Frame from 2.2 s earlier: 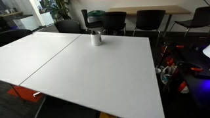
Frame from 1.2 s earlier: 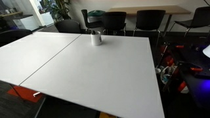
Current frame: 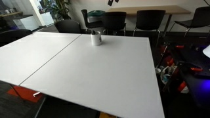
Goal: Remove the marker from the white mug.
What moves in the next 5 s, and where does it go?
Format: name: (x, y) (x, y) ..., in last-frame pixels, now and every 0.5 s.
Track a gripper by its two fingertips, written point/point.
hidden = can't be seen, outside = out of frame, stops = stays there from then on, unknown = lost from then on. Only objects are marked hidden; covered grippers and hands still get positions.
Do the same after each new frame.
gripper: (116, 1)/(110, 5) outside/(104, 3) (109, 9)/(101, 12) (107, 13)/(99, 17) (106, 16)/(99, 19) (104, 17)/(96, 20) (104, 18)/(96, 21) (100, 22)/(93, 26) (98, 25)/(91, 28) (97, 27)/(89, 29) (98, 27)/(90, 30)

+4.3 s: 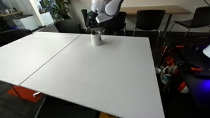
gripper: (97, 26)/(90, 29) (98, 27)/(90, 30) (96, 28)/(90, 30) (97, 27)/(92, 30) (99, 29)/(94, 32) (98, 31)/(94, 34) (98, 32)/(94, 34) (98, 33)/(94, 35) (97, 34)/(93, 36) (97, 33)/(92, 36) (95, 35)/(94, 36)

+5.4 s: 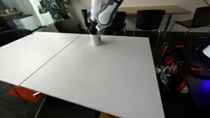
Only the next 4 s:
grey marker with black cap: (95, 37) (94, 36) (92, 31) (89, 27) (90, 31) (92, 35) (94, 41) (103, 49) (108, 58)
gripper: (94, 35)/(92, 36) (92, 32)/(91, 33) (91, 26)/(89, 27) (87, 21)/(85, 21) (82, 26)/(81, 27) (86, 30)/(85, 31) (90, 37)/(89, 39) (99, 48)/(98, 49) (104, 57)/(103, 59)

